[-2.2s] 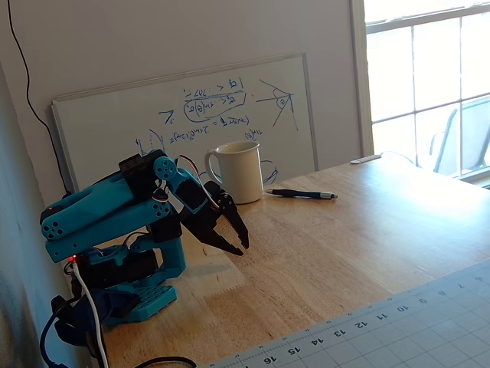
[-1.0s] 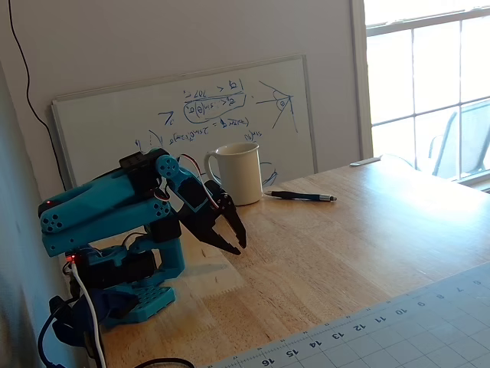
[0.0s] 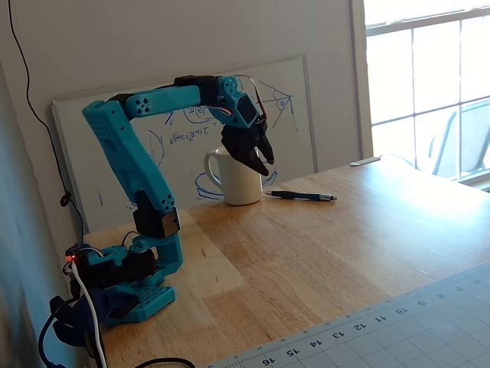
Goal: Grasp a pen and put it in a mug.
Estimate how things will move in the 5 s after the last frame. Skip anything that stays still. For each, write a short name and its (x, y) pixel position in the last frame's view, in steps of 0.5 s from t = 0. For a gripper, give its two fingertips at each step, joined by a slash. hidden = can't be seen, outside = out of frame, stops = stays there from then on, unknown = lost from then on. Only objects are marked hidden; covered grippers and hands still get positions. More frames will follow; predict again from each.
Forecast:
black and blue pen: (301, 194) (301, 194) (301, 194) (301, 194) (301, 194) (301, 194) (301, 194) (301, 194) (301, 194) (296, 198) (289, 202)
black robot gripper: (268, 175)/(273, 163) (299, 167)/(304, 154) (303, 176)/(311, 157) (302, 189)/(311, 162) (296, 203)/(305, 174) (296, 204)/(304, 176) (304, 193)/(310, 163) (305, 182)/(310, 150) (307, 180)/(309, 146) (311, 188)/(314, 153) (312, 190)/(316, 157)

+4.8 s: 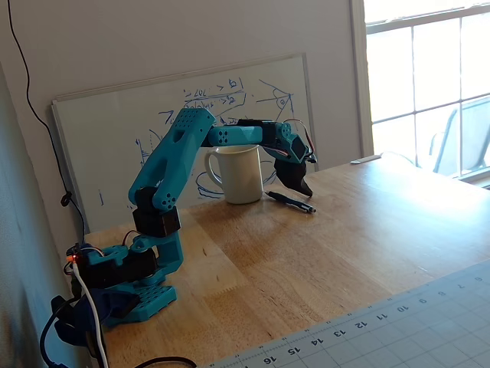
black and blue pen: (290, 202) (286, 203) (286, 203) (286, 203) (286, 203) (286, 203) (286, 203) (288, 203) (293, 202) (294, 202) (302, 158)
black robot gripper: (312, 195)/(315, 161) (312, 182)/(318, 151) (311, 179)/(325, 147) (291, 195)/(316, 171) (272, 210)/(308, 194) (271, 215)/(308, 203) (282, 213)/(314, 202) (290, 210)/(312, 200) (289, 213)/(309, 206) (293, 214)/(302, 209) (300, 170)/(310, 166)

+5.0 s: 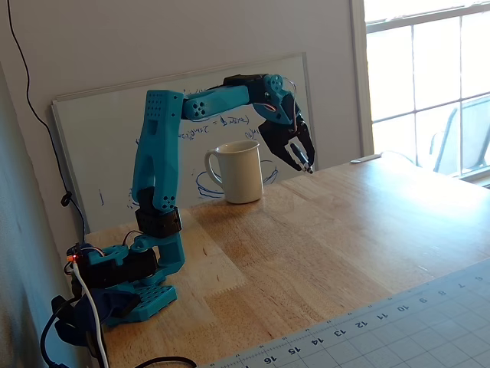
black and blue pen: (302, 158) (290, 127) (275, 119) (272, 83) (254, 93) (251, 123) (250, 128) (242, 156) (243, 161) stops
black robot gripper: (300, 170)/(310, 166) (307, 123)/(310, 117) (294, 108)/(293, 103) (286, 69)/(287, 65) (264, 74)/(265, 69) (258, 96)/(259, 91) (257, 95)/(259, 91) (253, 94)/(263, 92) (290, 102)/(295, 98) (286, 155)/(289, 152) (258, 218)/(262, 214)

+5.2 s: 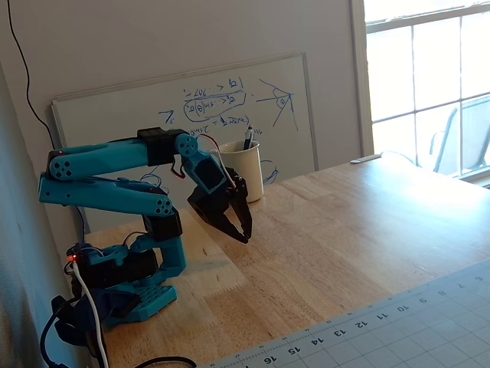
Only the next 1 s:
black robot gripper: (246, 243)/(250, 238) (244, 248)/(248, 243) (242, 252)/(245, 248)

